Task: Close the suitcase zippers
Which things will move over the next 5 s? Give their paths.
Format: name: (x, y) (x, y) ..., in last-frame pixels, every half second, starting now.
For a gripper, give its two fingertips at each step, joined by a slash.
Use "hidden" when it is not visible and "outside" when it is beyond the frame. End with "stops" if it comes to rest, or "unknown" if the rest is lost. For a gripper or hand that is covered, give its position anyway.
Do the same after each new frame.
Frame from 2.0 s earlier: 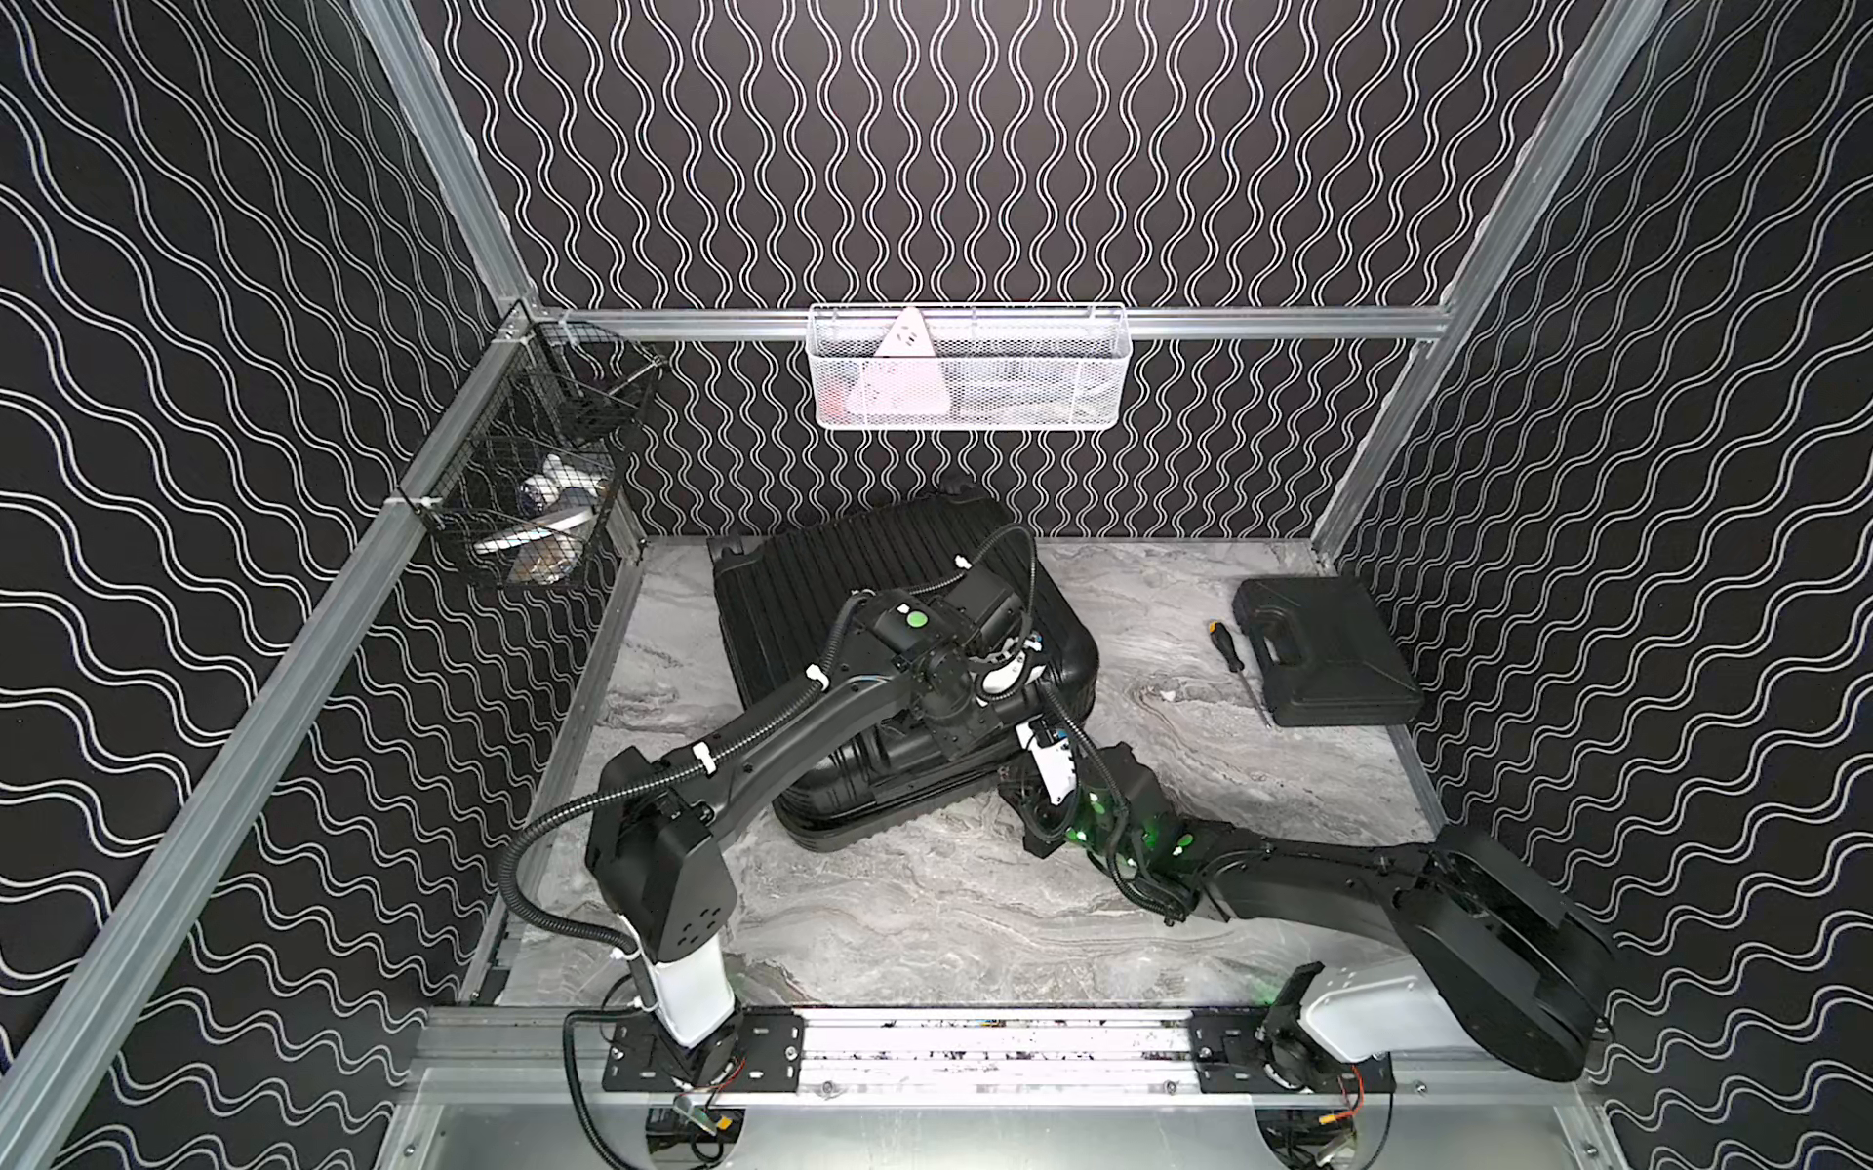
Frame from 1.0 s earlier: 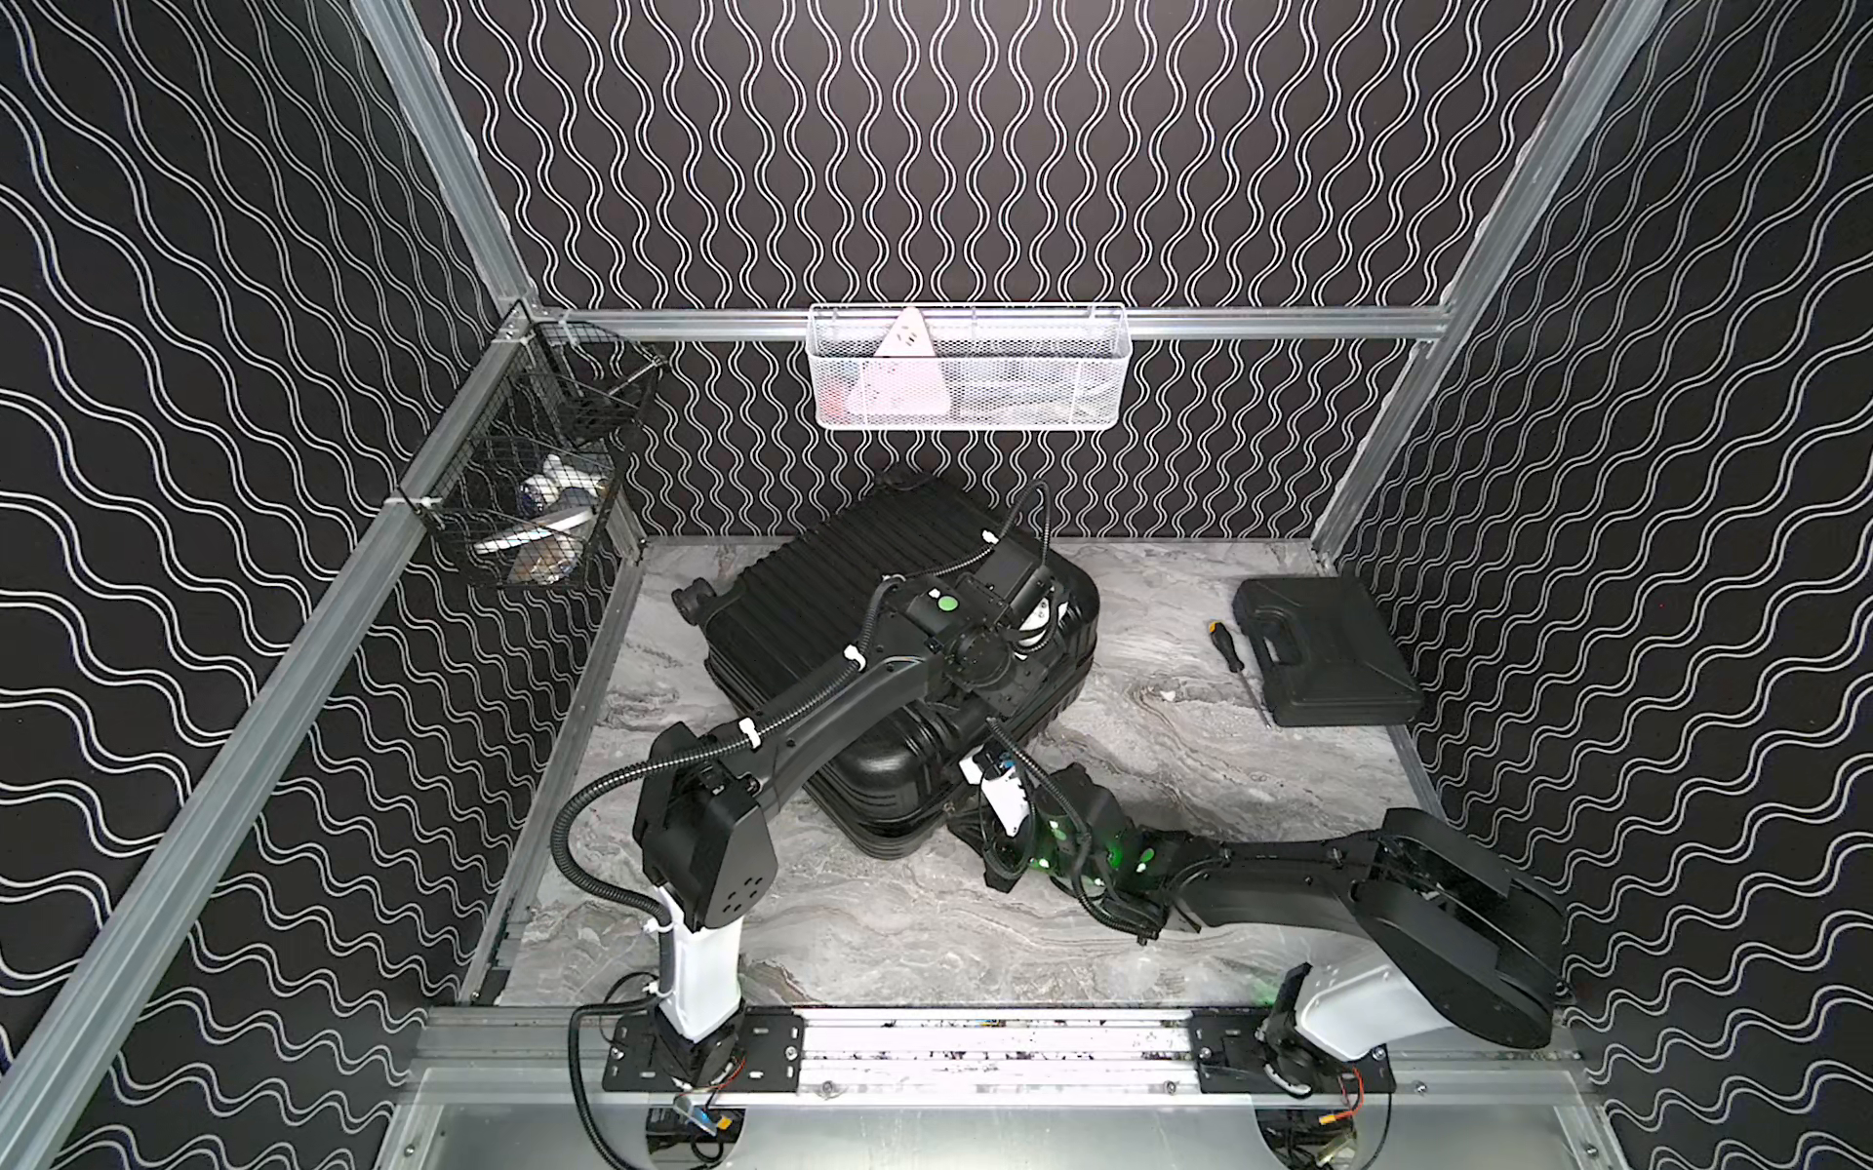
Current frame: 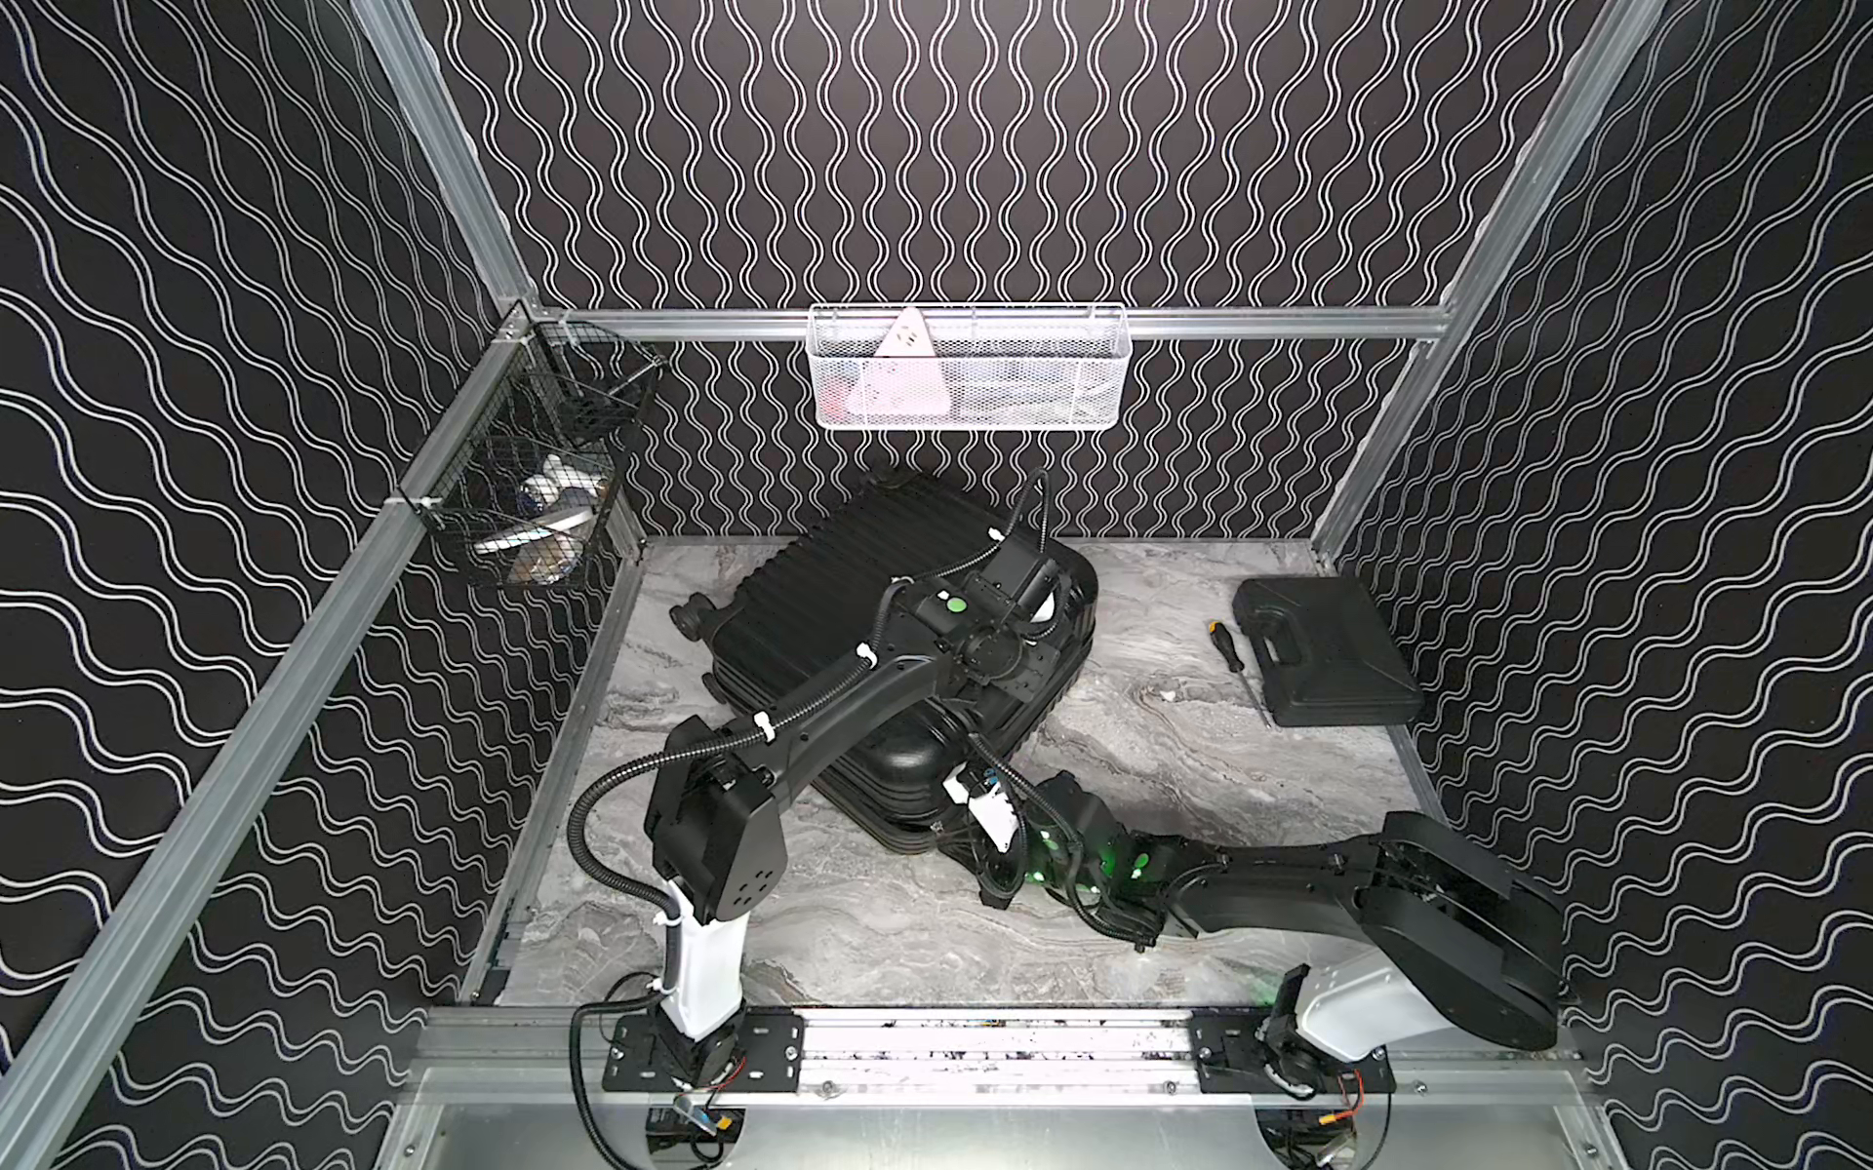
black hard-shell suitcase: (895, 652) (895, 652) (893, 649) (893, 649) (893, 649) (893, 649) (893, 649) (893, 649) (904, 647) (935, 641) (962, 638)
robot's left gripper: (1015, 661)/(1033, 671) (1018, 654)/(1037, 663) (1016, 651)/(1034, 659) (1019, 643)/(1038, 650) (1020, 638)/(1039, 645) (951, 535)/(1026, 552) (675, 568)/(728, 560) (680, 604)/(705, 600) (714, 623)/(738, 621) (762, 640)/(786, 641) (821, 664)/(844, 667)
robot's right gripper: (937, 842)/(937, 842) (936, 843)/(936, 843) (930, 840)/(930, 840) (921, 840)/(922, 840) (915, 838)/(915, 837) (926, 843)/(927, 842) (927, 841)/(927, 841) (931, 841)/(931, 840) (961, 830)/(961, 830) (1029, 811)/(1029, 811) (1086, 794)/(1086, 794)

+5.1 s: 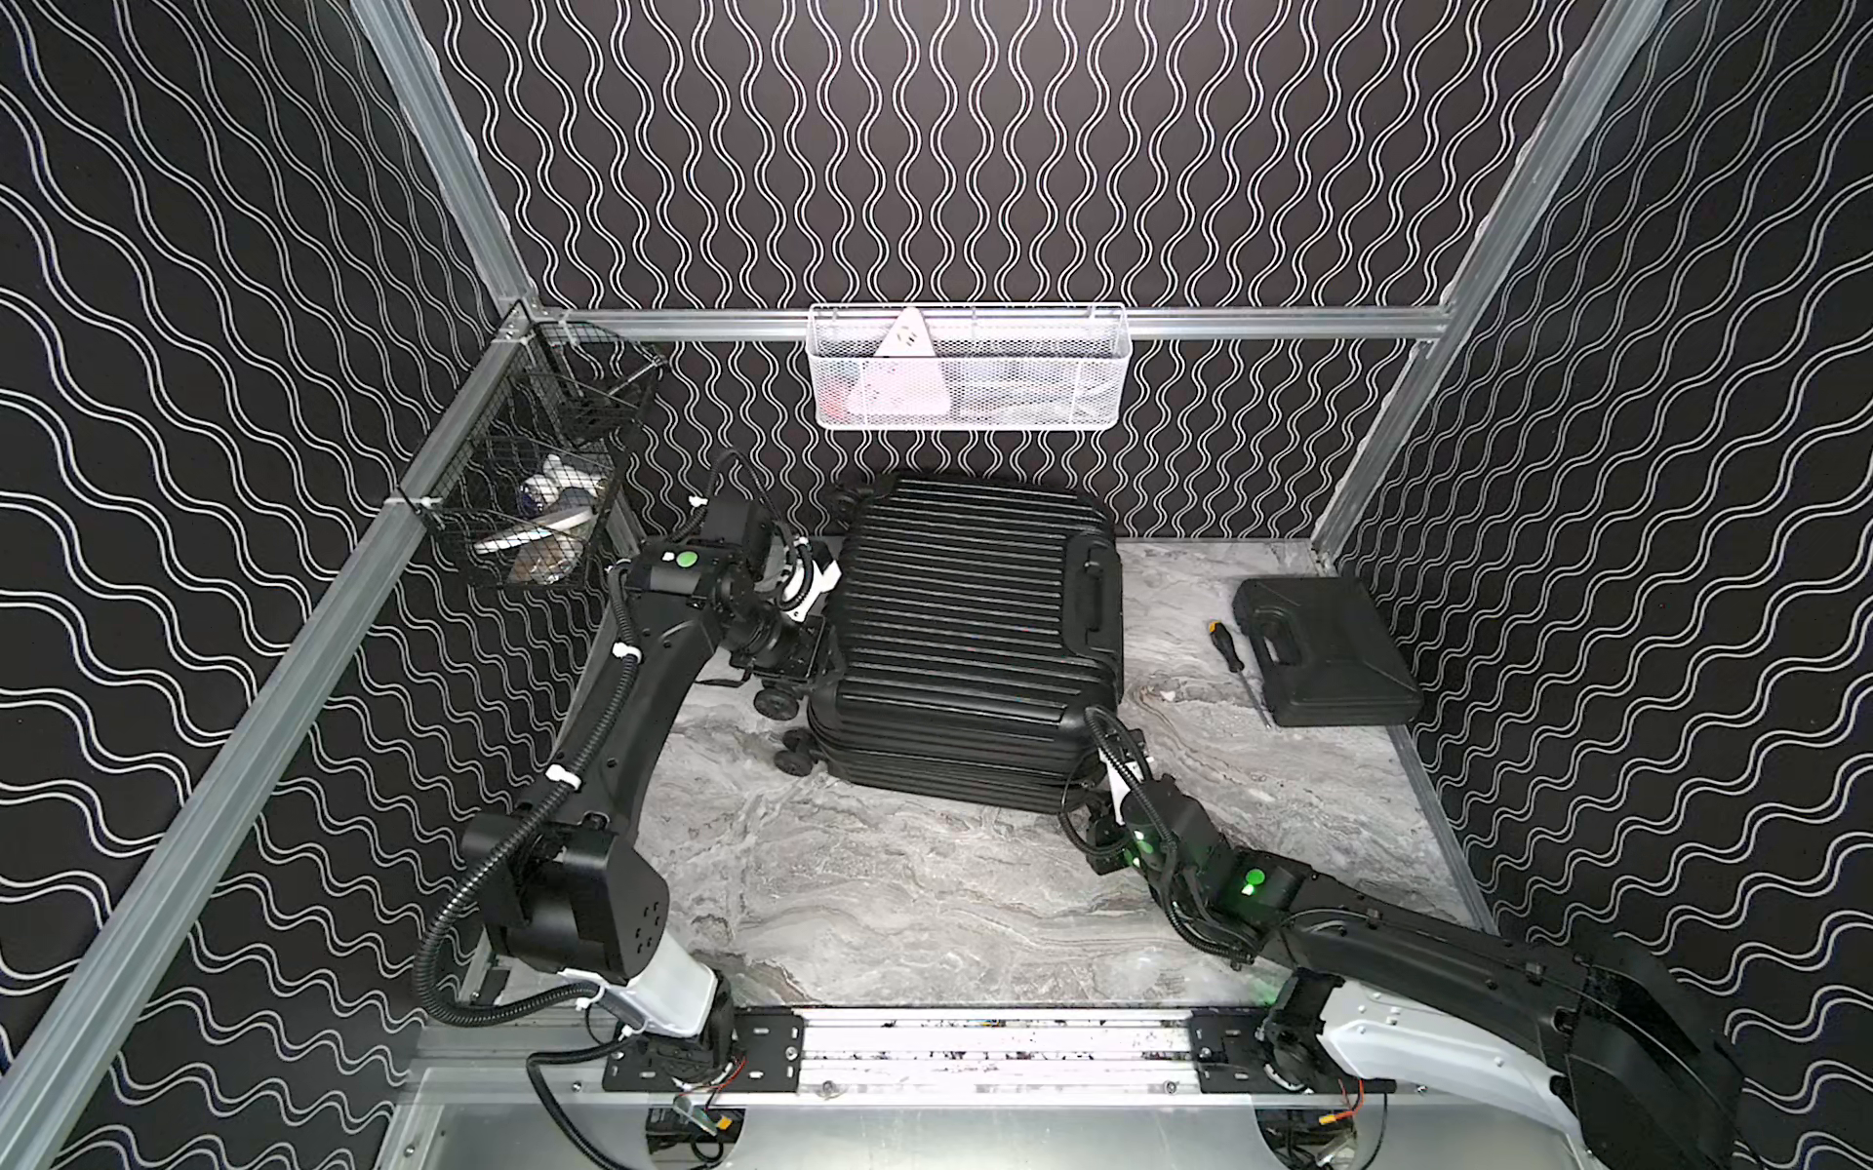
robot's left gripper: (821, 667)/(845, 671) (789, 640)/(819, 678) (788, 660)/(794, 706) (782, 654)/(787, 703) (799, 680)/(800, 707) (801, 723)/(809, 755) (787, 719)/(802, 749) (788, 721)/(804, 750) (802, 724)/(818, 754) (820, 720)/(845, 760) (806, 728)/(825, 779)
robot's right gripper: (1090, 792)/(1090, 792) (1091, 791)/(1091, 791) (1083, 786)/(1083, 786) (1078, 785)/(1078, 785) (1079, 786)/(1079, 786) (1092, 787)/(1093, 787) (1082, 797)/(1082, 797) (1061, 810)/(1062, 809) (1034, 808)/(1035, 808) (1056, 802)/(1056, 802) (1066, 800)/(1066, 800)

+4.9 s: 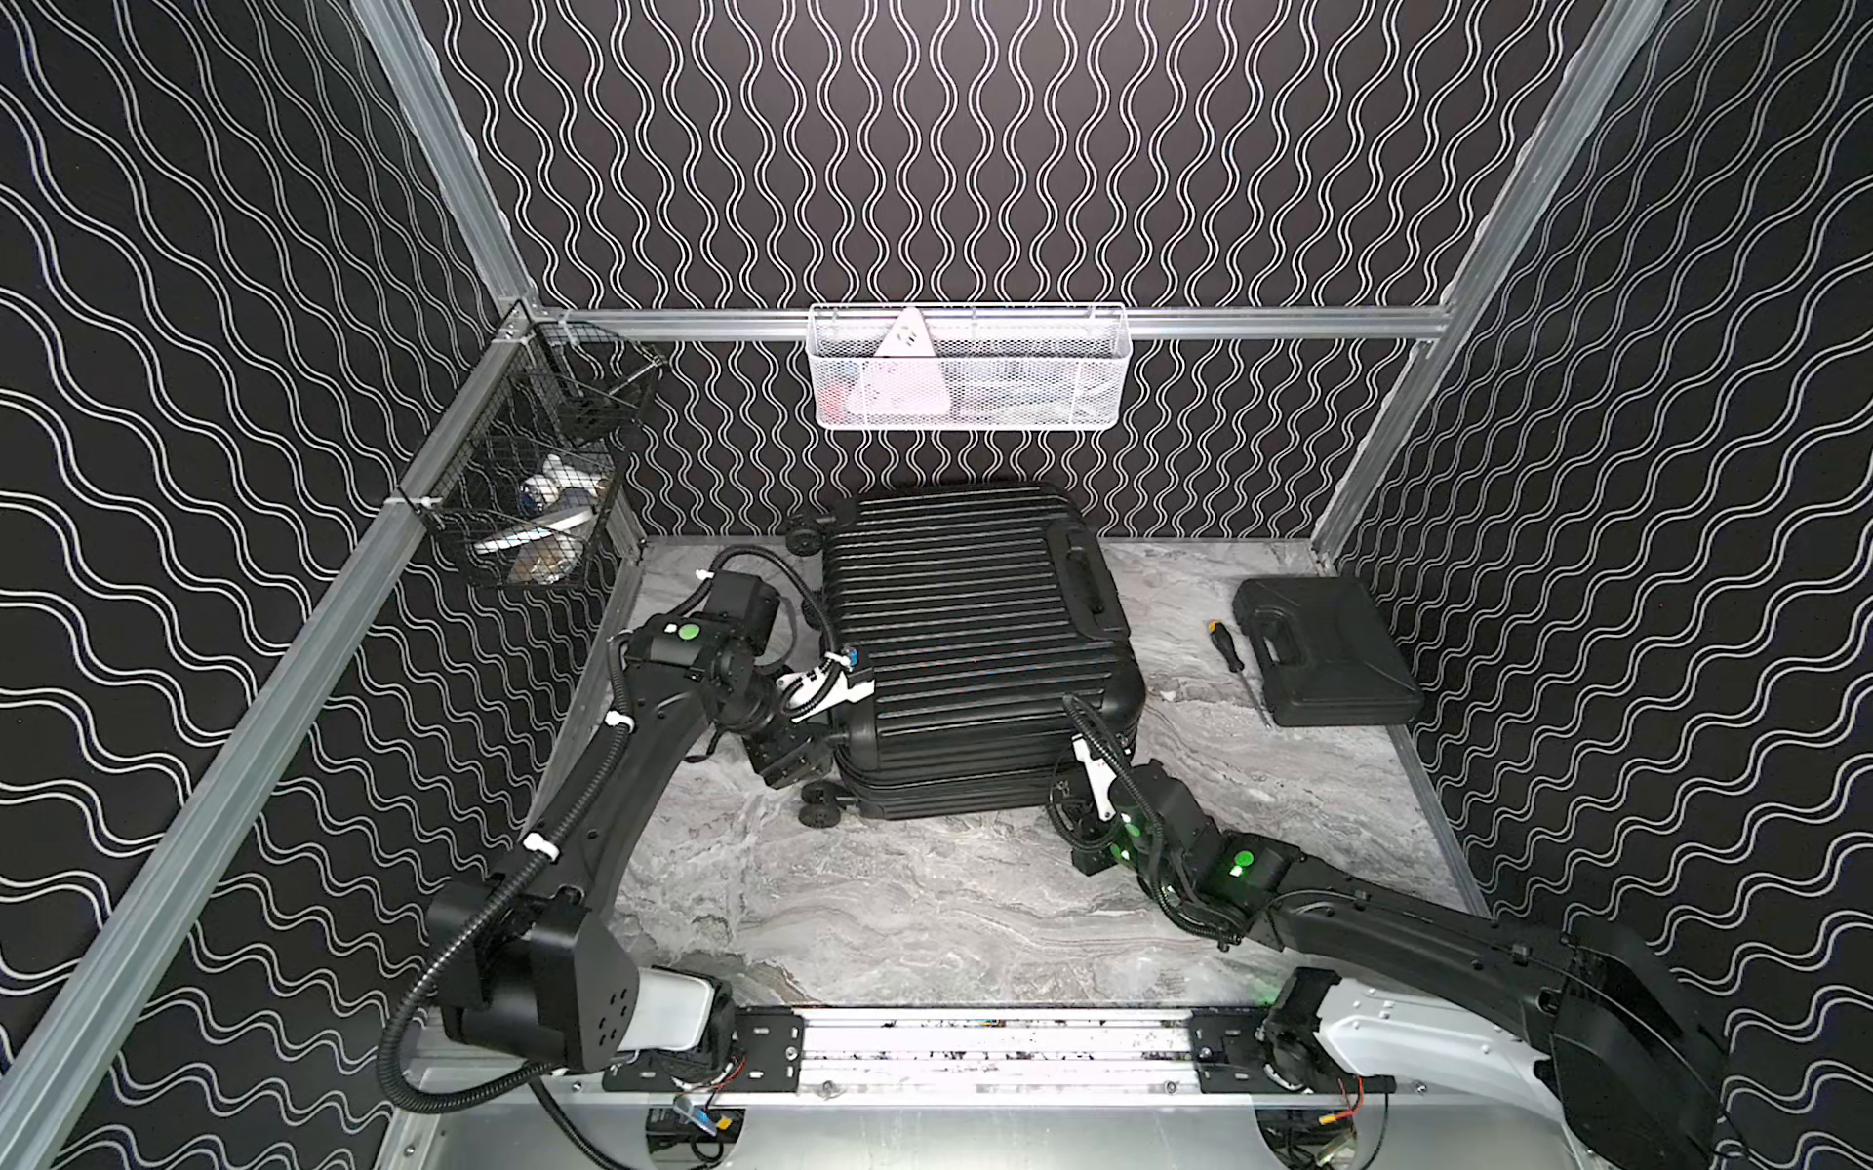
robot's left gripper: (807, 722)/(828, 770) (810, 728)/(820, 778) (820, 738)/(824, 769) (842, 755)/(854, 786) (855, 771)/(869, 801) (859, 775)/(875, 804) (863, 780)/(880, 808) (868, 784)/(885, 811) (870, 787)/(888, 813) (883, 767)/(908, 811) (827, 648)/(873, 682)
robot's right gripper: (1065, 800)/(1065, 800) (1065, 801)/(1065, 801) (1065, 801)/(1066, 800) (1076, 799)/(1076, 799) (1050, 811)/(1050, 811) (1023, 821)/(1024, 821) (996, 832)/(996, 832) (972, 843)/(972, 843) (954, 851)/(954, 850) (955, 855)/(955, 855) (977, 855)/(977, 855)

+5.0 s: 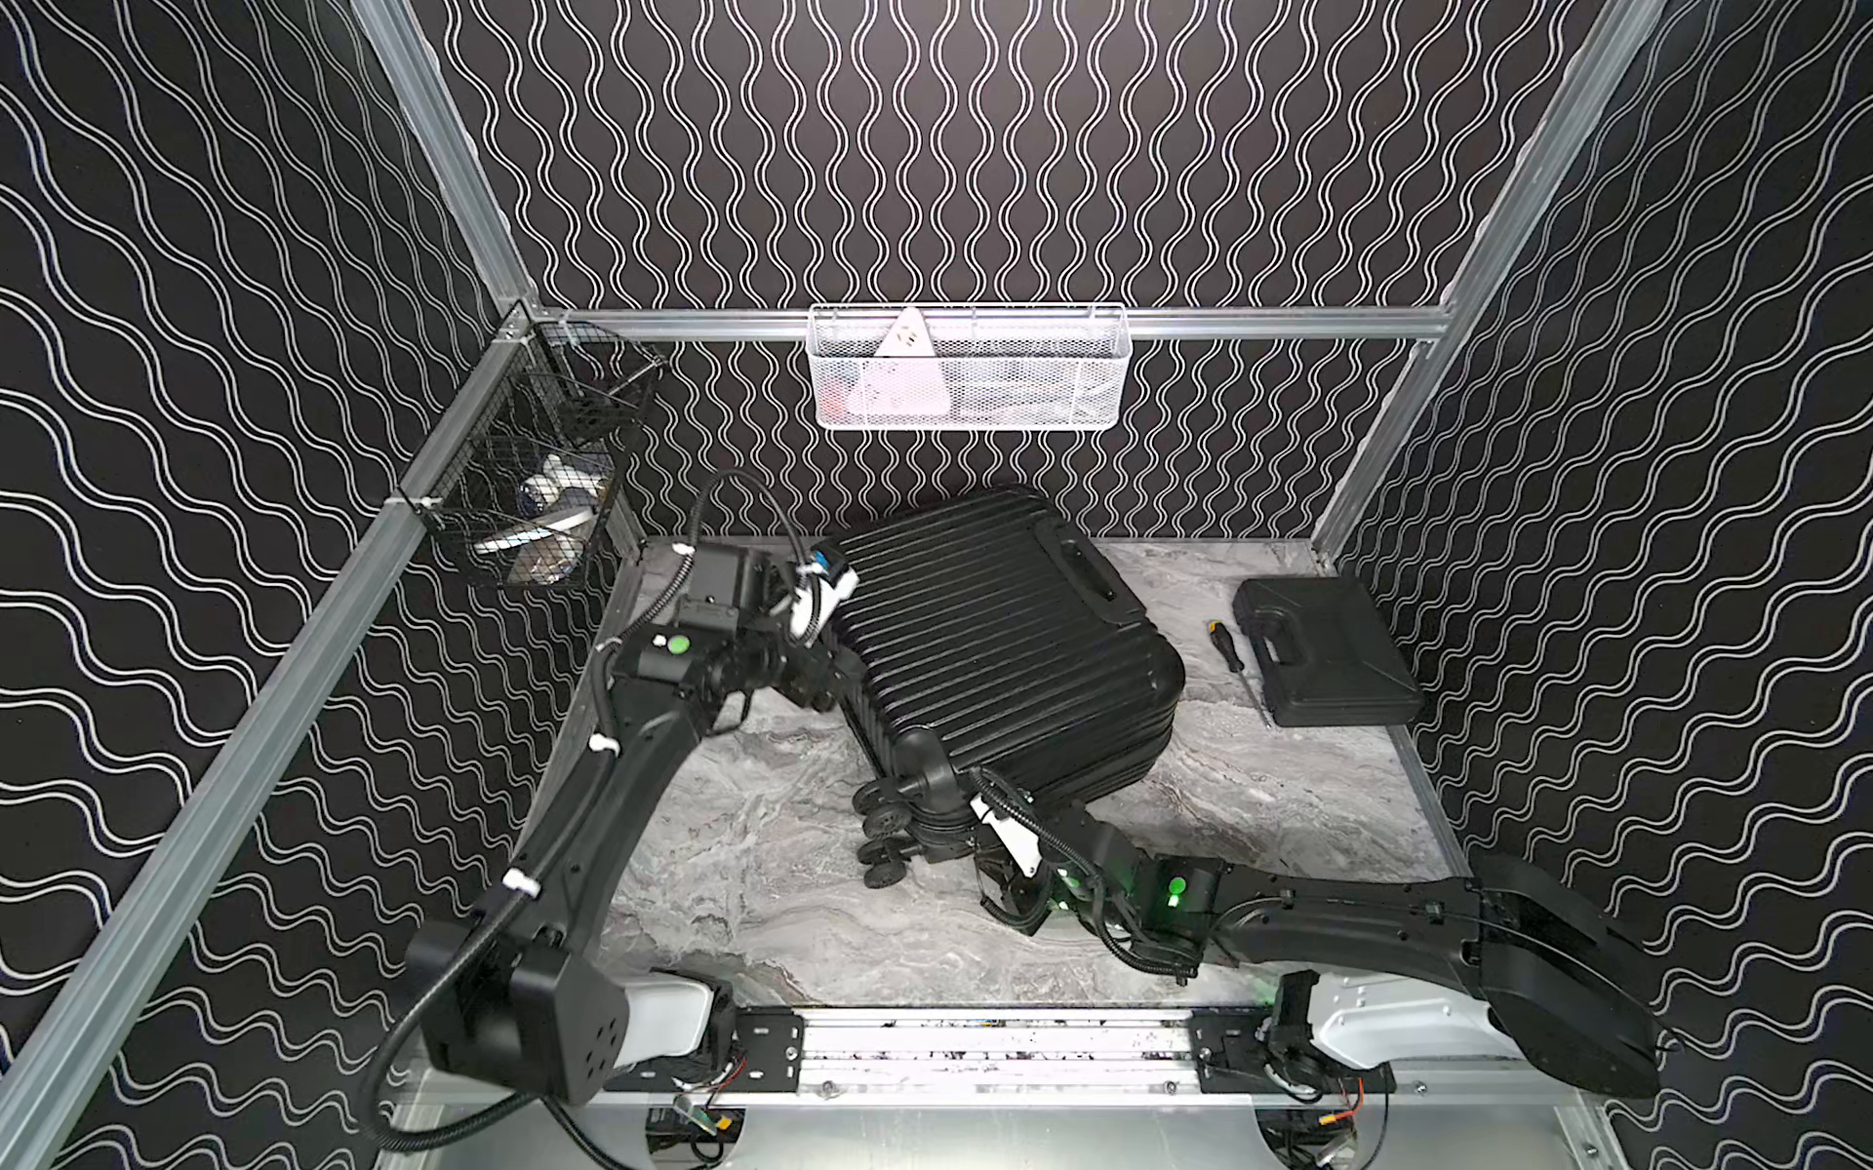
black hard-shell suitcase: (992, 670) (992, 670) (986, 661) (986, 661) (986, 655) (945, 670) (936, 676) (936, 676) (935, 677) (925, 680) (912, 674)
robot's left gripper: (816, 639)/(863, 671) (742, 604)/(793, 637) (749, 572)/(786, 608) (779, 573)/(799, 610) (765, 590)/(780, 612) (722, 655)/(746, 674) (712, 675)/(745, 693) (730, 660)/(772, 691) (725, 664)/(750, 681) (708, 687)/(739, 696) (700, 715)/(735, 717)
robot's right gripper: (978, 855)/(978, 855) (987, 849)/(987, 849) (980, 845)/(980, 845) (981, 846)/(981, 846) (999, 842)/(999, 842) (1026, 844)/(1026, 844) (1023, 863)/(1023, 863) (1022, 861)/(1022, 861) (1018, 862)/(1018, 862) (1006, 880)/(1006, 880) (987, 878)/(987, 878)

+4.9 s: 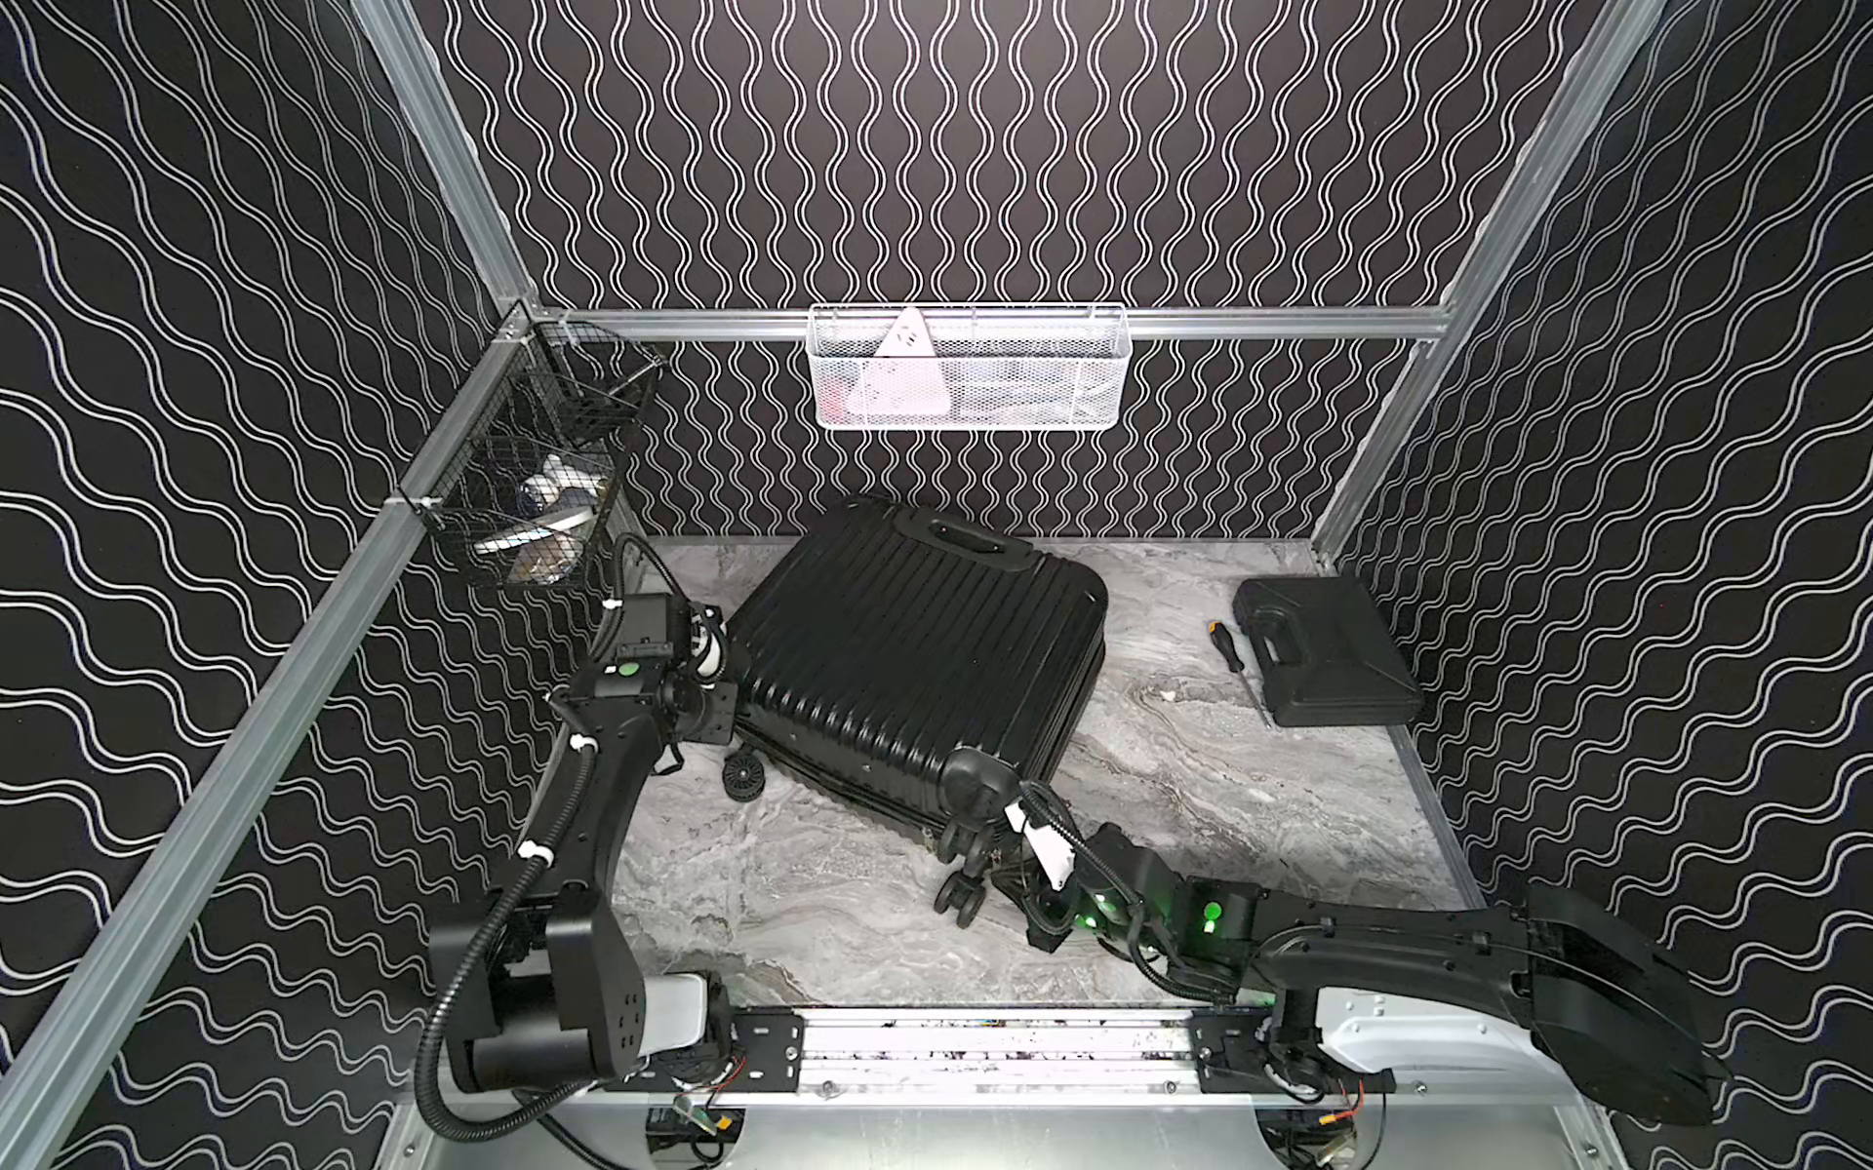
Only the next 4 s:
black hard-shell suitcase: (913, 676) (907, 667) (907, 667) (951, 646) (963, 638) stops
robot's left gripper: (700, 709)/(735, 713) (704, 723)/(740, 722) (706, 725)/(743, 723) (764, 697)/(802, 689) (712, 623)/(784, 609) (606, 688)/(686, 654) (644, 764)/(716, 733) (721, 740)/(787, 736) (734, 695)/(801, 696)
robot's right gripper: (990, 879)/(990, 878) (977, 866)/(977, 866) (967, 859)/(968, 859) (1020, 844)/(1035, 838) (1091, 811)/(1158, 810) (1197, 733)/(1273, 755) (1235, 707)/(1308, 730) (1223, 708)/(1293, 725) (1214, 693)/(1284, 710)

